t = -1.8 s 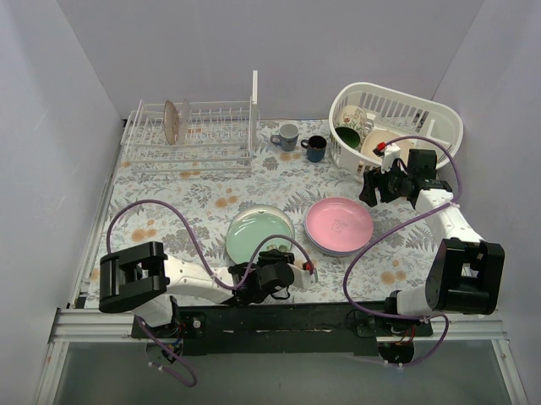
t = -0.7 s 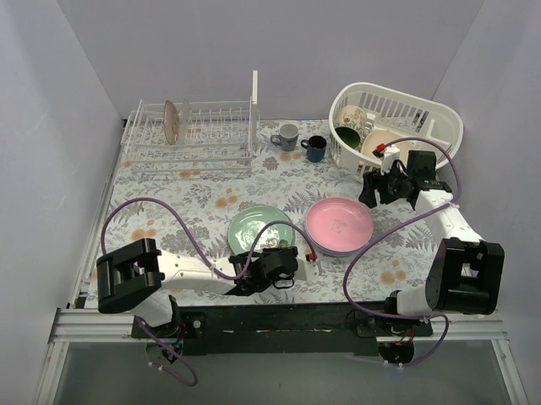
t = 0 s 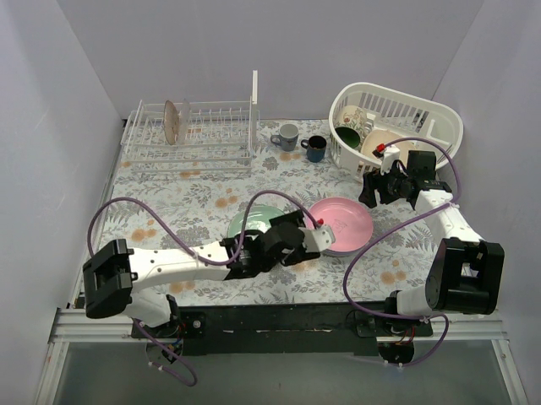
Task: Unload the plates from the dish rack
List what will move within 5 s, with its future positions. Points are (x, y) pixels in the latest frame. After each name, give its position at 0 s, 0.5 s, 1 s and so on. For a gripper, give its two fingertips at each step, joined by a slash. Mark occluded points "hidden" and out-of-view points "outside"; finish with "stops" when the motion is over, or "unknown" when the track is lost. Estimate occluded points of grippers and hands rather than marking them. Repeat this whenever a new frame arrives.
robot's left gripper: (291, 217)/(302, 241) (223, 125)/(255, 138) (177, 106)/(207, 112) (182, 119)/(205, 122) (181, 117)/(203, 120) (170, 116)/(193, 118) (172, 114)/(194, 116) (173, 114)/(193, 116) (179, 116)/(193, 118) (182, 116)/(187, 116) (184, 115)/(187, 115)

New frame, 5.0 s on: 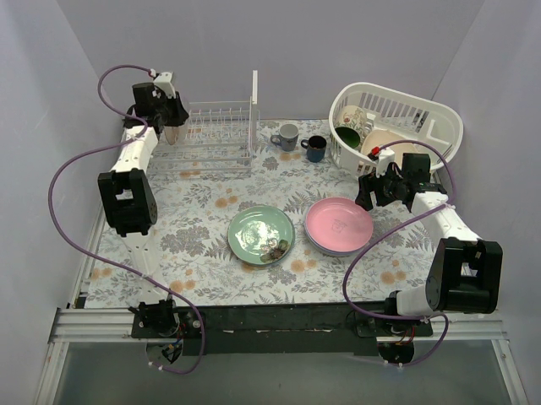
clear glass plate: (183, 119) (174, 112) (157, 102) (157, 103) (178, 179) (190, 230) (187, 237) stops
translucent brown plate: (171, 122) (172, 123) (161, 127) (161, 128) (157, 129) stops
robot's left gripper: (184, 115)/(187, 115) (172, 109)/(174, 108) (166, 103)/(168, 103) (169, 108)/(171, 109) (193, 193)/(195, 195) (197, 223)/(199, 225) (196, 246)/(198, 248) (203, 245)/(205, 247) (205, 245)/(215, 254) (189, 166)/(218, 179) (124, 133)/(153, 135)

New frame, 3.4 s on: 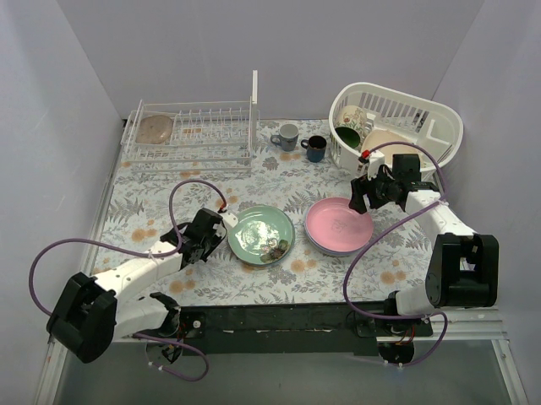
robot's left gripper: (202, 245)/(204, 247) (205, 245)/(213, 253) (204, 185)/(228, 201) (124, 136)/(153, 138) (131, 126)/(157, 129) (151, 131)/(174, 129) (156, 136)/(177, 129) (157, 147)/(179, 138) (157, 156)/(178, 146) (157, 155)/(177, 144) (149, 144)/(168, 133)
robot's right gripper: (350, 205)/(368, 195) (350, 205)/(368, 195) (350, 205)/(368, 195) (351, 203)/(369, 192) (348, 203)/(366, 192) (337, 191)/(354, 177) (336, 187)/(352, 172) (335, 188)/(350, 172) (334, 191)/(349, 176) (333, 193)/(348, 178) (333, 197)/(347, 182)

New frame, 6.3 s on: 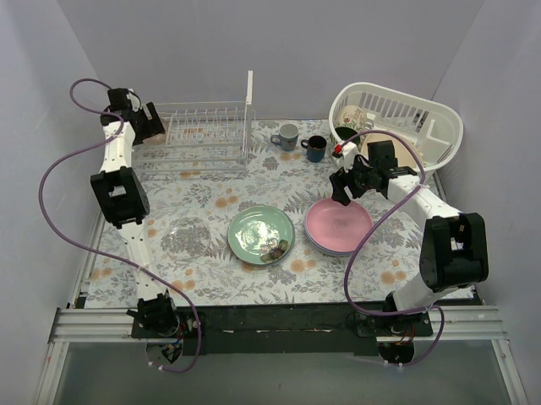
robot's left gripper: (141, 142)/(163, 133) (137, 144)/(160, 136) (136, 147)/(159, 141) (141, 147)/(163, 139) (142, 146)/(163, 138) (143, 145)/(164, 138) (141, 130)/(163, 124) (127, 126)/(152, 128) (125, 132)/(146, 145) (131, 132)/(149, 147) (137, 130)/(152, 146)
robot's right gripper: (333, 197)/(347, 183) (332, 198)/(347, 184) (332, 200)/(347, 186) (332, 201)/(347, 186) (332, 202)/(346, 189) (332, 204)/(346, 191) (331, 207)/(345, 193) (331, 207)/(345, 193) (331, 209)/(344, 195) stops

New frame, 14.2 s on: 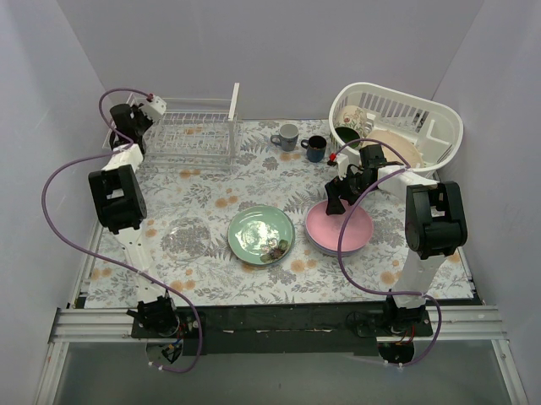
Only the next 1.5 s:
robot's left gripper: (135, 116)/(137, 117) (134, 122)/(147, 133) (134, 127)/(147, 137) (141, 130)/(143, 131)

